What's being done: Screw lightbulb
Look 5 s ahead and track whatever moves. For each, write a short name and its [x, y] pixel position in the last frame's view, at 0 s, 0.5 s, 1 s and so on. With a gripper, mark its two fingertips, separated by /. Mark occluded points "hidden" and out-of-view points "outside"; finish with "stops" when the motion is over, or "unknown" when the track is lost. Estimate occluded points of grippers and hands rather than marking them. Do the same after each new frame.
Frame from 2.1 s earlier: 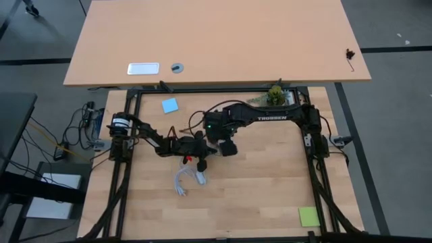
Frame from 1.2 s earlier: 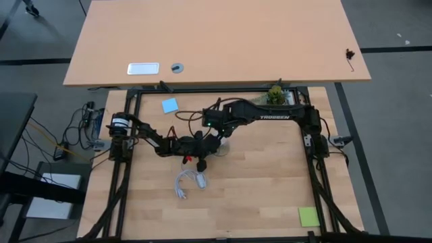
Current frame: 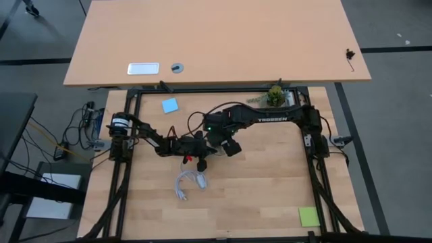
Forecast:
robot's right gripper: [223, 145]/[217, 133] [212, 143]/[216, 128] [215, 139]/[225, 128] [217, 141]/[222, 130] [221, 142]/[215, 131] [214, 140]/[219, 126] [215, 138]/[223, 128] [217, 141]/[223, 131] [220, 141]/[215, 131] [214, 141]/[212, 127] [215, 138]/[224, 128]

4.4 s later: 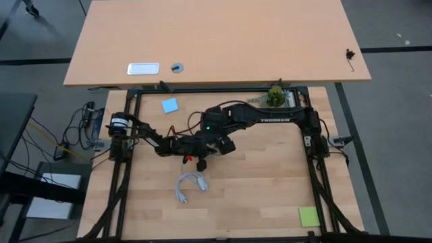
robot's right gripper: [216, 141]/[211, 128] [213, 138]/[222, 128] [215, 141]/[225, 131] [221, 142]/[218, 131] [220, 143]/[215, 130] [217, 138]/[226, 128] [214, 141]/[224, 132] [217, 142]/[222, 132] [222, 144]/[218, 134] [224, 140]/[216, 131] [222, 145]/[215, 132]

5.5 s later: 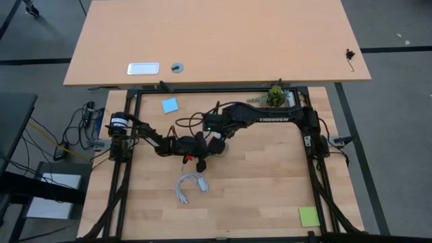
robot's right gripper: [217, 142]/[225, 129] [216, 144]/[224, 133] [219, 144]/[221, 133] [225, 143]/[218, 133] [225, 143]/[218, 133] [223, 144]/[219, 130] [219, 145]/[224, 131] [213, 144]/[223, 133] [217, 144]/[221, 134] [223, 145]/[218, 134] [225, 145]/[218, 134]

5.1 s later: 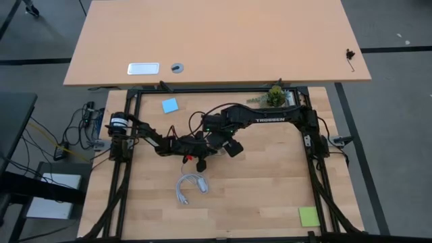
robot's right gripper: [224, 145]/[218, 134] [221, 144]/[220, 128] [215, 145]/[223, 133] [212, 144]/[221, 132] [215, 143]/[221, 132] [221, 144]/[218, 133] [223, 144]/[217, 132] [219, 145]/[217, 130] [211, 142]/[220, 130] [215, 143]/[220, 133] [220, 144]/[216, 133]

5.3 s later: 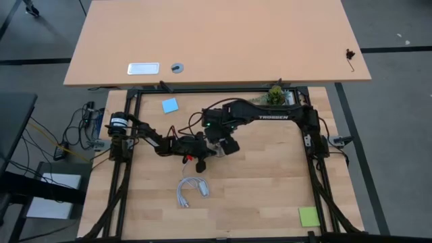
white light bulb: [219, 139] [227, 139] [235, 138] [243, 138] [244, 138] [246, 138] [248, 134] [261, 135] [272, 135] [266, 138] [253, 147]
robot's left gripper: [215, 155]/[215, 155] [215, 155]/[215, 155] [209, 153]/[209, 153] [208, 152]/[208, 152] [208, 152]/[208, 152] [208, 152]/[208, 152] [205, 149]/[205, 149] [204, 146]/[204, 146] [199, 139]/[199, 139] [196, 135]/[196, 135] [192, 136]/[192, 136]
robot's right gripper: [220, 144]/[215, 133] [234, 136]/[232, 125] [237, 141]/[236, 131] [242, 147]/[243, 137] [238, 142]/[241, 130] [241, 138]/[243, 130] [230, 136]/[230, 135] [243, 132]/[243, 132] [262, 132]/[262, 132] [279, 134]/[279, 134] [266, 142]/[266, 142]

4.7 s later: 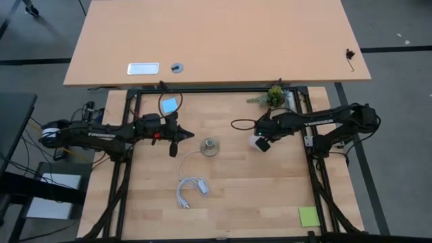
white light bulb: [259, 140] [251, 147] [245, 147] [241, 144] [236, 144] [233, 146] [233, 145] [235, 141] [237, 139] [234, 141] [233, 144]
robot's left gripper: [194, 134]/[194, 134] [191, 136]/[191, 136] [191, 135]/[191, 135] [191, 135]/[191, 135] [191, 135]/[191, 135] [191, 135]/[191, 135] [186, 135]/[186, 135] [182, 136]/[182, 136] [180, 132]/[180, 132] [177, 132]/[177, 132] [173, 132]/[173, 132]
robot's right gripper: [270, 135]/[270, 135] [266, 150]/[266, 149] [244, 149]/[244, 148] [254, 148]/[254, 148] [244, 149]/[244, 149] [243, 149]/[243, 149] [235, 142]/[235, 141] [233, 139]/[233, 139] [252, 132]/[252, 132] [261, 131]/[261, 131] [265, 130]/[265, 130]

